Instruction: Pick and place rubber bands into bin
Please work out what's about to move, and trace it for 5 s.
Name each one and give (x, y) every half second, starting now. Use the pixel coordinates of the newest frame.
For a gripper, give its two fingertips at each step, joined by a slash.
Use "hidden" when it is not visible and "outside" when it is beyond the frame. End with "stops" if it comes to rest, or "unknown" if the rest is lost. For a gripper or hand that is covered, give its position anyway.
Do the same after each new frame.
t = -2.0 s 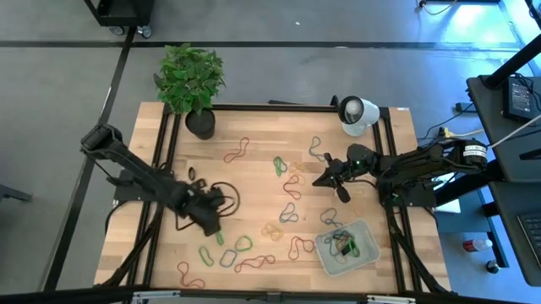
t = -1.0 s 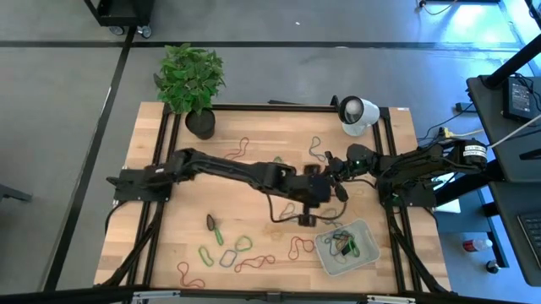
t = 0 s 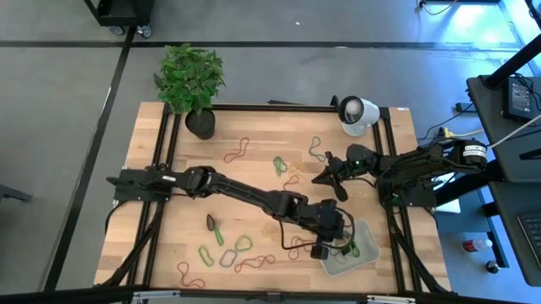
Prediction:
red rubber band: (292, 187) (292, 187) (292, 187) hidden (292, 187) (292, 187) hidden hidden (293, 184) (320, 213) (341, 236)
robot's left gripper: (342, 238)/(342, 238) (336, 241)/(335, 247) (318, 216)/(317, 222) (280, 195)/(280, 195) (245, 177)/(245, 177) (240, 174)/(240, 174) stops
robot's right gripper: (312, 182)/(312, 182) (313, 183)/(312, 183) (313, 184)/(313, 184) (314, 185)/(314, 184) (303, 171)/(303, 169) (288, 181)/(288, 175) (287, 187)/(285, 181) (289, 185)/(288, 185) (300, 184)/(300, 183) (335, 204)/(335, 204) (349, 232)/(349, 232)

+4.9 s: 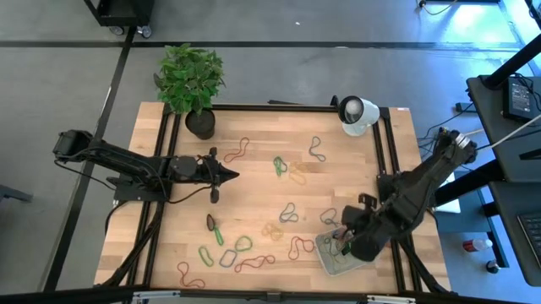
yellow rubber band: (356, 202) (356, 202) (356, 202) (356, 202) (356, 202) (356, 202) (356, 202) (354, 202) (353, 202) (334, 216) hidden
robot's right gripper: (349, 230)/(349, 230) (347, 240)/(347, 240) (347, 243)/(348, 238) (350, 235)/(355, 225) (348, 200)/(353, 194) (355, 203)/(362, 200) (346, 204)/(352, 201) (346, 205)/(348, 203) (334, 193)/(334, 193) (334, 212)/(334, 212) (348, 244)/(348, 244)

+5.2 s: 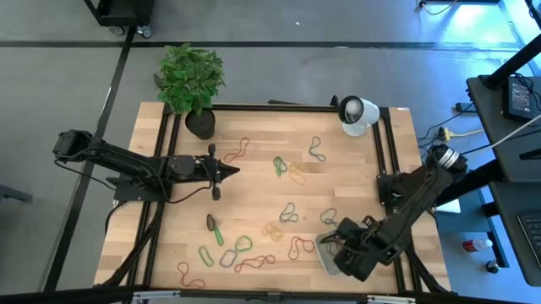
robot's left gripper: (240, 170)/(240, 170) (240, 170)/(240, 170) (240, 169)/(240, 170) (239, 165)/(239, 165) (239, 160)/(239, 160) (220, 164)/(222, 166) (190, 166)/(194, 167) (189, 167)/(192, 168) (191, 173)/(194, 174) (216, 171)/(216, 171) (265, 171)/(265, 171)
robot's right gripper: (347, 246)/(347, 246) (347, 246)/(348, 245) (346, 251)/(352, 243) (334, 218)/(334, 215) (322, 189)/(322, 188) (325, 179)/(325, 178) stops

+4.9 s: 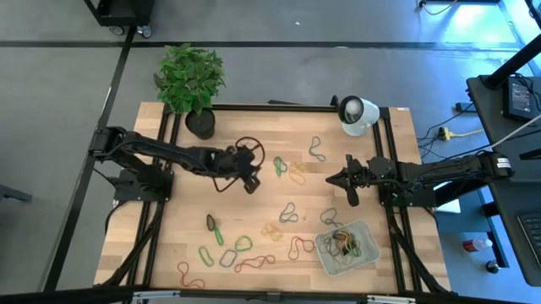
robot's left gripper: (257, 169)/(258, 169) (293, 189)/(293, 189) (329, 214)/(329, 214) (335, 240)/(335, 240) (335, 238)/(334, 245) (316, 209)/(315, 213) (260, 178)/(260, 178) (237, 168)/(237, 168) stops
robot's right gripper: (326, 181)/(326, 180) (326, 180)/(326, 179) (325, 178)/(325, 178) (325, 178)/(325, 177) (325, 178)/(325, 178) (325, 179)/(325, 178) (325, 179)/(325, 179) (320, 169)/(321, 165) (293, 162)/(297, 156) (277, 166)/(280, 162) (278, 166)/(282, 162)

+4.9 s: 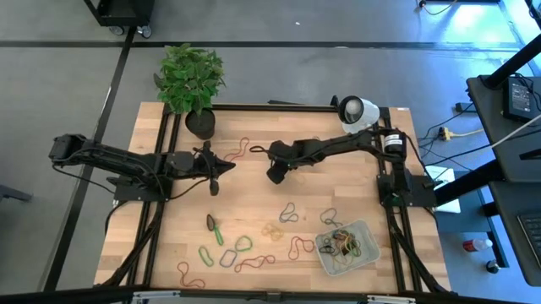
robot's right gripper: (278, 166)/(281, 162) (279, 164)/(279, 164) (282, 165)/(282, 165) (278, 173)/(280, 170) (277, 173)/(280, 169) (279, 172)/(279, 171) (278, 168)/(278, 167) (277, 170)/(277, 170) (276, 170)/(276, 170) (276, 173)/(276, 173) (275, 177)/(275, 176)

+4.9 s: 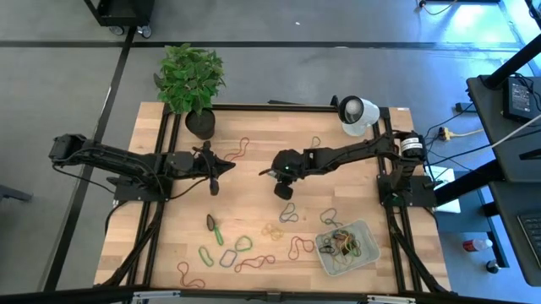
grey rubber band: (275, 173) (275, 173) (273, 177) (274, 176) (275, 178) (272, 186) (270, 188) (268, 188) stops
robot's right gripper: (275, 177)/(275, 177) (274, 176)/(275, 174) (276, 177)/(276, 176) (276, 174)/(276, 174) (281, 170)/(281, 170) (274, 187)/(274, 186) (269, 184)/(270, 179) (268, 177)/(268, 177) (278, 179)/(278, 179) (315, 195)/(315, 195) (343, 230)/(343, 230)

